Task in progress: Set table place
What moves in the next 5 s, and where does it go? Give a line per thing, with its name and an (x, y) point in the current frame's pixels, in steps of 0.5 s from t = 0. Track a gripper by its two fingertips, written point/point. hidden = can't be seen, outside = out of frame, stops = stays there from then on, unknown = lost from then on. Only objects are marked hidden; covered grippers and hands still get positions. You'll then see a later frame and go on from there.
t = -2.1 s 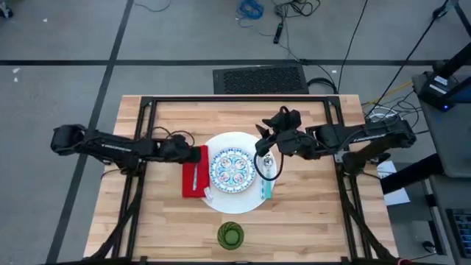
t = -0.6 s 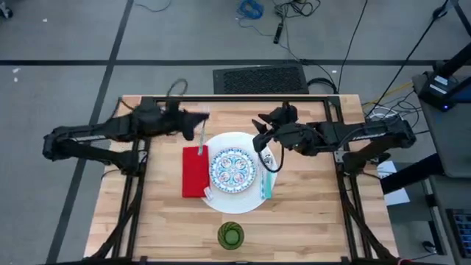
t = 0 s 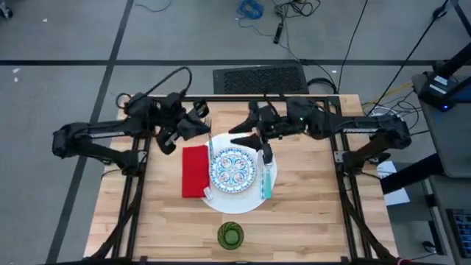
fork with light blue handle: (210, 140) (211, 149) (209, 151) (211, 152) (212, 152) (213, 153) (219, 141) (246, 102) (257, 86) (257, 84) (251, 89)
left gripper: (210, 128)/(210, 131) (208, 137)/(207, 140) (208, 142)/(205, 145) (210, 141)/(208, 144) (213, 140)/(210, 143) (218, 137)/(211, 142) (217, 111)/(208, 118) (223, 101)/(223, 107) (230, 104)/(233, 111) (236, 108)/(239, 116) (239, 108)/(243, 116)
right gripper: (228, 132)/(230, 141) (218, 151)/(223, 158) (210, 149)/(216, 156) (211, 151)/(215, 157) (212, 153)/(214, 158) (213, 155)/(213, 159) (219, 145)/(219, 149) (245, 105)/(243, 107) (254, 91)/(252, 93) (253, 90)/(250, 92) (247, 94)/(244, 97)

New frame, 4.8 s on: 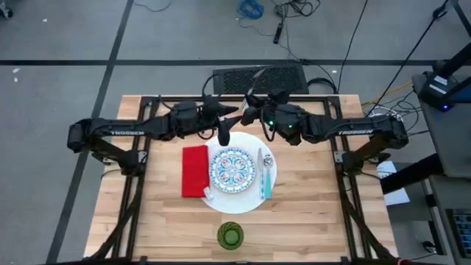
fork with light blue handle: (252, 88) (249, 91) (249, 92) (245, 97) (241, 107) (247, 128) (250, 138) (251, 141) (252, 143) stops
left gripper: (239, 108)/(243, 116) (240, 108)/(244, 116) (241, 111)/(243, 116) (240, 113)/(242, 117) (237, 114)/(238, 117) (232, 116)/(233, 118) (213, 128)/(213, 130) (200, 138)/(200, 141) (198, 144)/(198, 146) (197, 149)/(196, 151) (197, 149)/(196, 151)
right gripper: (248, 93)/(245, 96) (247, 96)/(244, 99) (247, 96)/(244, 99) (246, 98)/(242, 101) (246, 103)/(241, 106) (250, 108)/(244, 112) (251, 125)/(246, 127) (252, 136)/(248, 138) (253, 140)/(249, 141) (254, 144)/(249, 145) (254, 144)/(251, 146)

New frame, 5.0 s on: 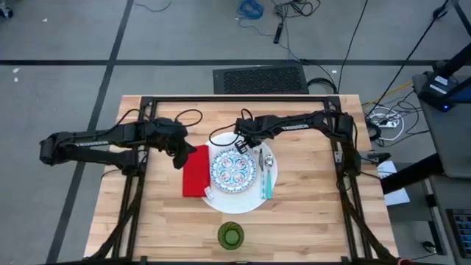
fork with light blue handle: (253, 146) (254, 135) (247, 133) (236, 140) (228, 145) (222, 151) (219, 154) (219, 152) (220, 143) (213, 130) (190, 133)
left gripper: (197, 149)/(196, 151) (198, 145)/(197, 147) (205, 130)/(205, 133) (215, 131)/(215, 133) (222, 143)/(220, 146) (222, 152)/(220, 155) (223, 157)/(223, 161) (223, 156)/(222, 159) (224, 148)/(223, 150) (218, 134)/(217, 136) (192, 137)/(189, 138)
right gripper: (254, 144)/(251, 146) (256, 133)/(253, 135) (256, 127)/(254, 129) (245, 131)/(242, 134) (233, 137)/(231, 139) (227, 142)/(225, 144) (223, 144)/(221, 146) (225, 143)/(222, 145) (236, 136)/(231, 139) (252, 123)/(247, 130) (259, 123)/(252, 131)

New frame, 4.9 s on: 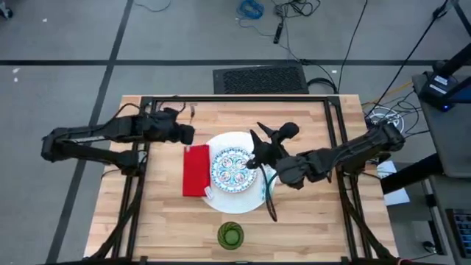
fork with light blue handle: (190, 128) (191, 151) (198, 165) stops
left gripper: (192, 132)/(188, 134) (194, 154)/(190, 155) (199, 166)/(196, 166) (197, 166)/(193, 167) (198, 166)/(192, 167) (197, 163)/(187, 164) (184, 149)/(174, 152) (181, 152)/(169, 157) (182, 160)/(173, 166) (183, 168)/(177, 175) (183, 166)/(183, 173)
right gripper: (257, 121)/(250, 130) (267, 127)/(261, 136) (274, 126)/(269, 135) (273, 127)/(269, 136) (273, 127)/(269, 136) (274, 127)/(269, 135) (272, 125)/(268, 134) (257, 136)/(252, 145) (251, 158)/(246, 166) (245, 179)/(240, 187) (241, 219)/(232, 217)

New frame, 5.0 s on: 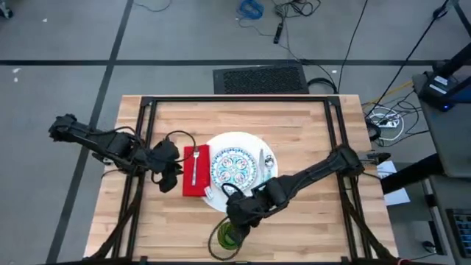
green drinking glass: (230, 236) (230, 236) (231, 235) (234, 223) (240, 165) (249, 134) stops
left gripper: (183, 166)/(183, 173) (183, 165)/(183, 172) (183, 165)/(183, 172) (183, 165)/(183, 171) (184, 164)/(184, 170) (184, 160)/(185, 167) (185, 158)/(185, 164) (185, 158)/(185, 164) (185, 158)/(185, 164) (180, 142)/(180, 148) (174, 126)/(175, 132)
right gripper: (241, 219)/(232, 217) (238, 227)/(229, 225) (234, 232)/(228, 226) (235, 218)/(231, 213) (242, 158)/(238, 154) (252, 127)/(247, 124) (254, 125)/(249, 122) (256, 130)/(247, 124) (258, 121)/(248, 116) (268, 117)/(263, 121) (278, 113)/(277, 126)

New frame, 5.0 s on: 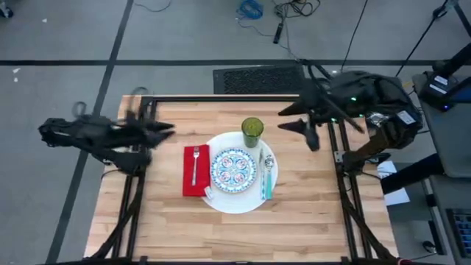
left gripper: (174, 126)/(175, 132) (167, 127)/(167, 132) (164, 131)/(164, 136) (170, 140)/(170, 146) (177, 152)/(177, 158) (184, 161)/(184, 168) stops
right gripper: (278, 113)/(277, 126) (289, 133)/(290, 143) (297, 147)/(300, 156) (299, 152)/(302, 161) (297, 154)/(300, 163) (296, 156)/(299, 165) stops

